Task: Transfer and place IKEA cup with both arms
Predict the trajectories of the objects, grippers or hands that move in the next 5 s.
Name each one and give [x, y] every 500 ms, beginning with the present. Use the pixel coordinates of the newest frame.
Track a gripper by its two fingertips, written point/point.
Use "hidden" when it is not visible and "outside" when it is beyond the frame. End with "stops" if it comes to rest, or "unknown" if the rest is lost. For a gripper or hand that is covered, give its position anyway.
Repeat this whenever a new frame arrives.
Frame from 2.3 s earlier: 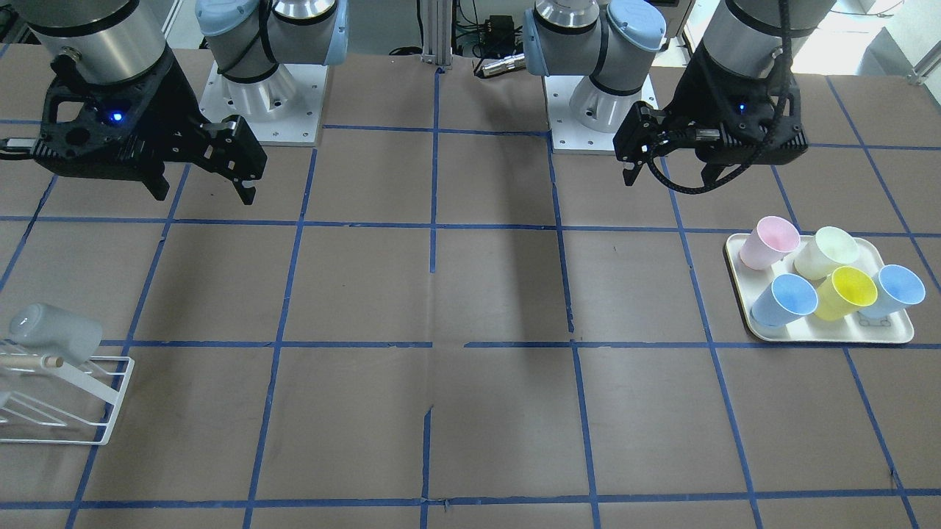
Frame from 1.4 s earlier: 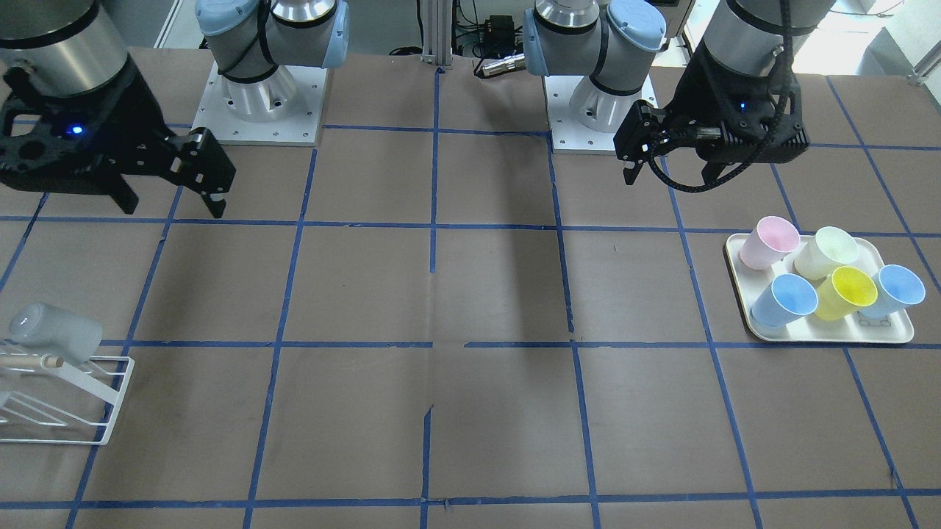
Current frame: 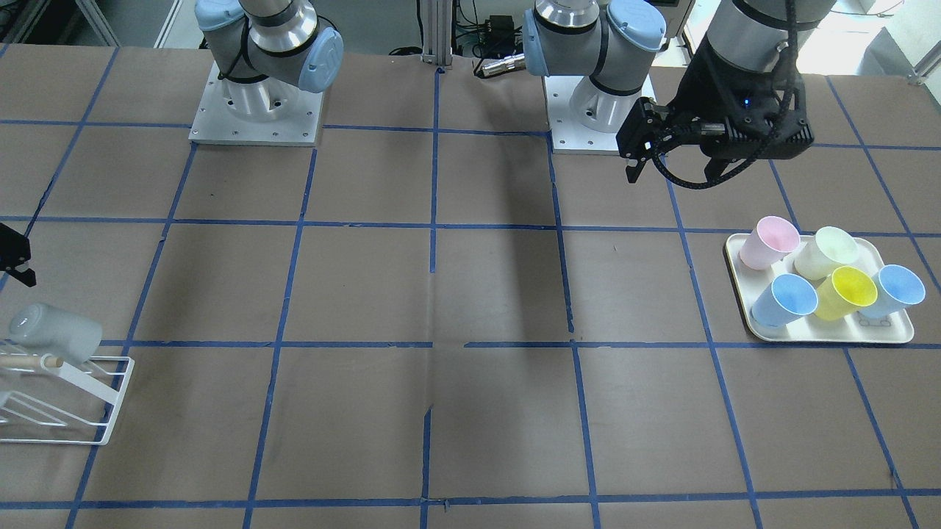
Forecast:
pale grey plastic cup: [56, 332] [56, 332] [56, 332] [56, 332] [56, 332] [56, 332] [56, 332] [56, 332] [56, 332] [47, 312] [35, 283]
robot's right gripper: [29, 281]/outside [18, 288]/outside [43, 287]/outside [60, 301]/outside [68, 309]/[4, 351] [71, 313]/[12, 352] [64, 312]/[10, 348] [68, 312]/[15, 347] [69, 313]/[18, 348] [66, 316]/[22, 345] [50, 304]/[3, 334]

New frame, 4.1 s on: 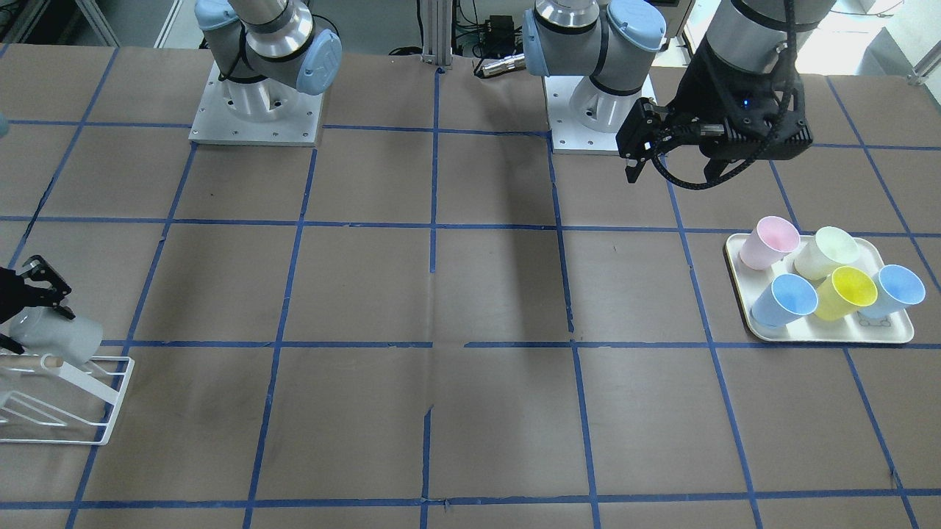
pale grey plastic cup: [56, 332] [44, 304] [32, 275] [20, 247] [109, 200] [203, 153] [288, 112] [337, 100] [386, 88] [403, 81] [414, 77]
robot's left gripper: [705, 179]/[633, 179] [706, 178]/[634, 178] [706, 179]/[635, 178] [707, 179]/[635, 178] [688, 181]/[621, 170] [666, 197]/[617, 174] [589, 206]/[571, 173] [507, 178]/[501, 140] [468, 154]/[471, 118] [432, 122]/[435, 79] [425, 114]/[427, 73]
robot's right gripper: [69, 314]/[20, 347] [64, 315]/[19, 345] [41, 290]/outside [14, 217]/outside [99, 178]/[51, 212] [212, 128]/[182, 173] [283, 81]/[270, 133] [349, 64]/[339, 121] [374, 57]/[364, 114] [399, 49]/[389, 107] [404, 47]/[394, 105]

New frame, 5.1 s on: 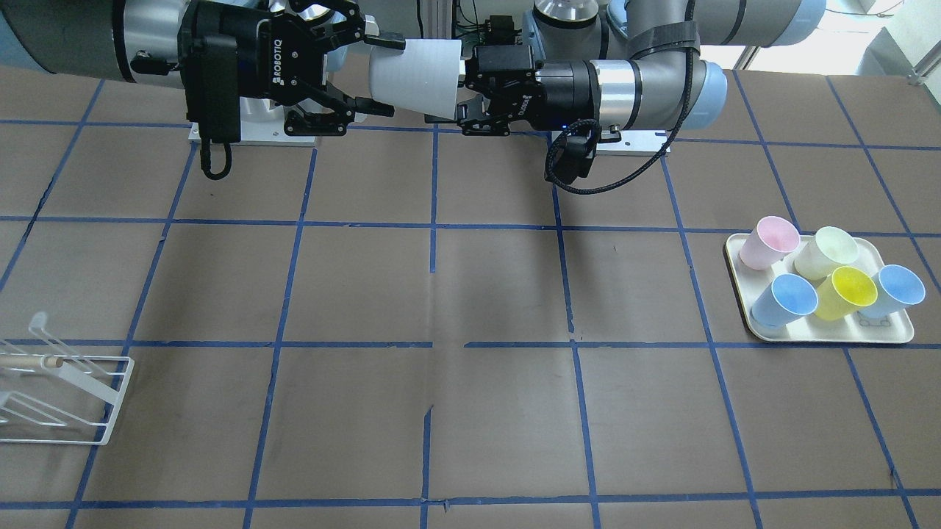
pale grey plastic cup: [416, 76] [415, 73] [413, 70] [451, 102] [499, 144] [575, 168] [671, 178] [767, 175] [842, 172] [859, 193] [876, 214]
robot's left gripper: [424, 114]/[426, 75] [416, 107]/[417, 89] [415, 92]/[415, 90] [422, 94]/[422, 93] [488, 150]/[488, 148] [584, 198]/[583, 197] [687, 197]/[686, 197] [797, 181]/[795, 180] [879, 176]/[877, 175] [934, 198]/[932, 197] [926, 226]/[924, 225]
robot's right gripper: [404, 47]/[394, 106] [404, 47]/[395, 105] [398, 33]/[385, 114] [397, 36]/[383, 119] [392, 56]/[372, 136] [361, 107]/[325, 164] [302, 150]/[247, 184] [238, 179]/[168, 189] [215, 190]/[140, 179] [252, 210]/[176, 206] [258, 208]/[180, 206]

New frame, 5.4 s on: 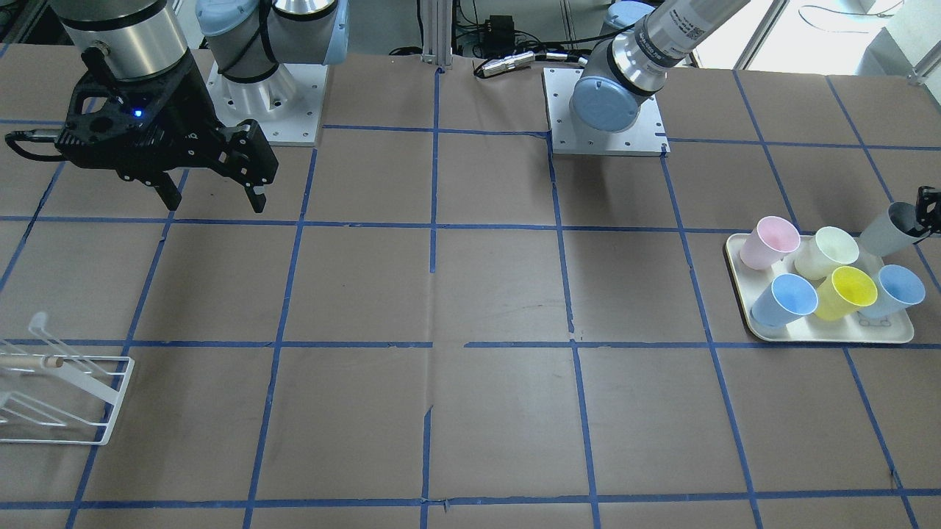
pale grey plastic cup: [890, 231] [883, 235] [877, 239] [876, 243] [881, 247] stops
robot's left gripper: [912, 238]/[910, 238] [900, 247]/[899, 246] [892, 250]/[891, 250] [885, 252]/[883, 251] [910, 260]/[878, 246] [919, 256]/[884, 241] outside/[902, 227] [937, 215]/[880, 196] [876, 186]/[809, 175] [791, 176]/[721, 173] [698, 169]/[628, 167]

